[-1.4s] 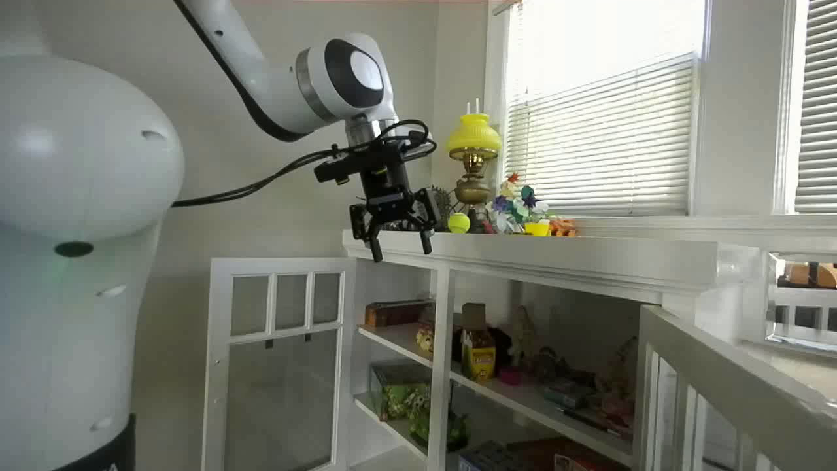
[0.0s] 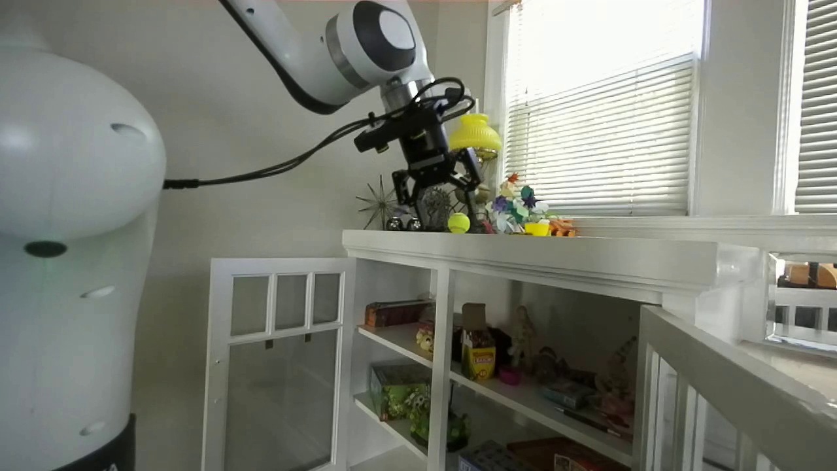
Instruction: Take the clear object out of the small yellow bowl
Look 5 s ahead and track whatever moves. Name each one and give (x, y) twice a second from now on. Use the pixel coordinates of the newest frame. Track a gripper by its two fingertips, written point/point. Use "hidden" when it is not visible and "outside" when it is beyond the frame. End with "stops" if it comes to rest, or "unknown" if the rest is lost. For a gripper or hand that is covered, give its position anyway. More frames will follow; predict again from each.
gripper: (471, 214)/(427, 225) (514, 167)/(470, 179) (511, 174)/(467, 185) (551, 159)/(508, 165) (565, 159)/(526, 162) (570, 171)/(533, 172) (558, 189)/(524, 187) (564, 201)/(530, 198) (564, 203)/(532, 197) (561, 215)/(535, 208) (554, 220)/(545, 218)

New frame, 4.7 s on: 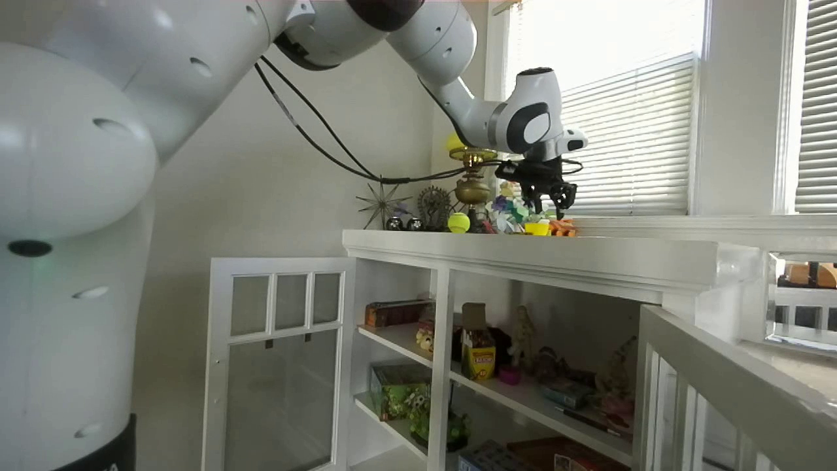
small clear plastic object: (538, 224) (538, 224) (538, 225) (536, 217) (535, 208) (564, 206) (566, 217) (553, 226) hidden hidden hidden
gripper: (560, 218)/(539, 213) (551, 220)/(545, 218) (550, 223)/(539, 220) (544, 217)/(542, 216) (544, 201)/(542, 200) (576, 197)/(574, 197) (575, 208)/(574, 207) (563, 218)/(553, 213) (587, 211)/(559, 204) (533, 190)/(502, 188) (498, 189)/(466, 188)

